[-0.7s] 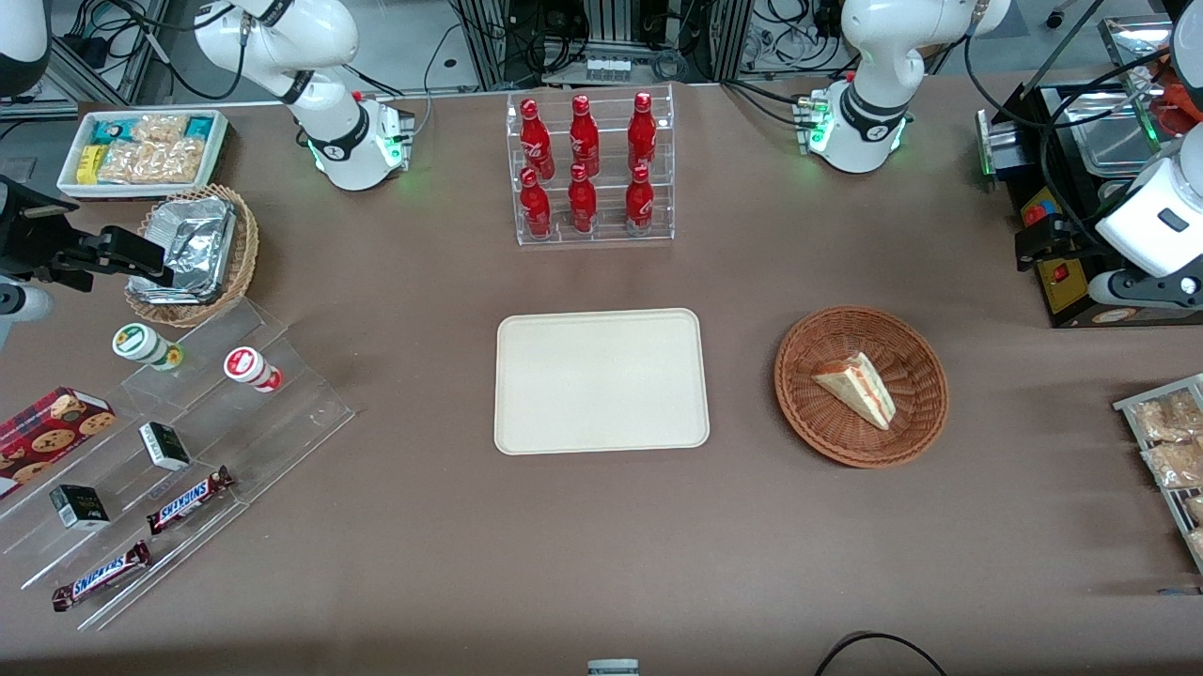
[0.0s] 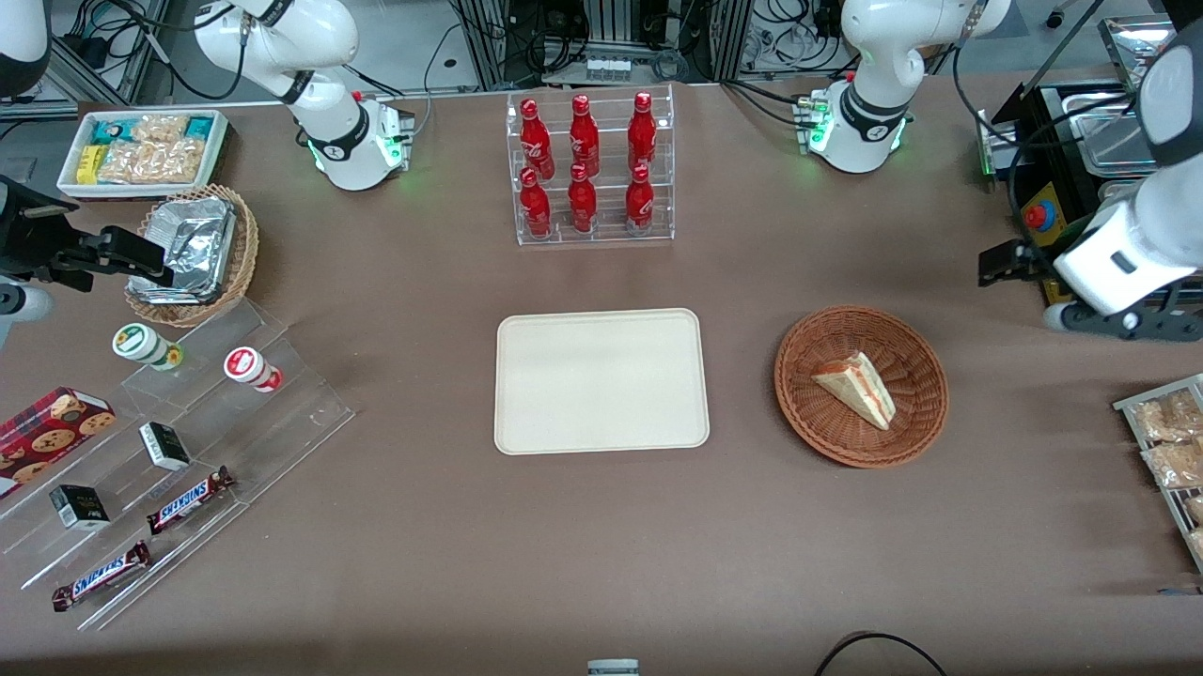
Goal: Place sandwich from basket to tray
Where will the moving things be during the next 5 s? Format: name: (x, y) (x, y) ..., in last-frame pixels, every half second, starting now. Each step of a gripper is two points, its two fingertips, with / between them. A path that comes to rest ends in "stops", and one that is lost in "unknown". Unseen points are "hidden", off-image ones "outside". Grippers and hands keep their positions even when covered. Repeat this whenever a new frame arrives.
triangular sandwich: (857, 389) (857, 389) (857, 389) (857, 389) (857, 389) (857, 389) (857, 389) (858, 388) (858, 387) (812, 391) (724, 392)
gripper: (981, 281)/(1054, 288) (927, 313)/(991, 322) (866, 338)/(926, 337) (857, 362)/(908, 342) (845, 376)/(881, 341) (845, 382)/(875, 343) (837, 391)/(864, 353) (840, 380)/(854, 361) (855, 371)/(861, 362) (810, 369)/(817, 364) (703, 364)/(711, 361)

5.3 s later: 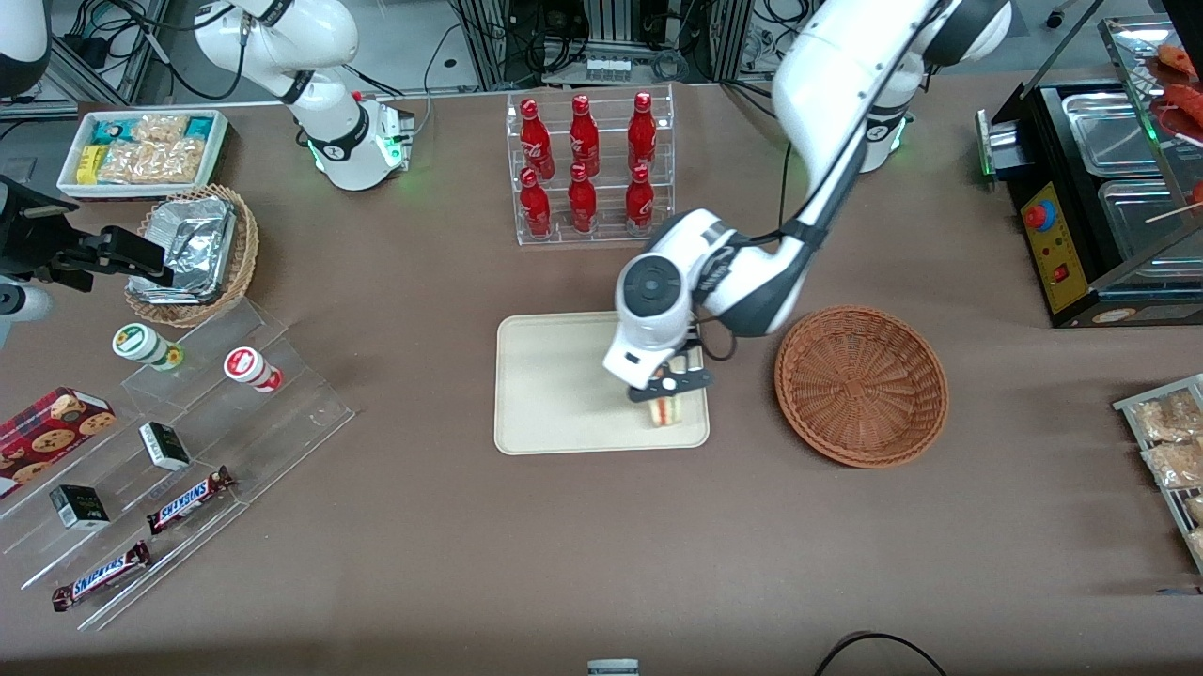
triangular sandwich: (662, 389) (622, 382) (609, 383) stops
gripper: (657, 360)/(665, 358) (610, 353)/(618, 351) (602, 357)/(610, 355) (586, 357)/(611, 352) (566, 358)/(615, 348) (562, 367)/(616, 354) (601, 369)/(659, 354) (681, 374)/(742, 363) (794, 352)/(858, 351) (911, 326)/(980, 331) (997, 301)/(1073, 298)

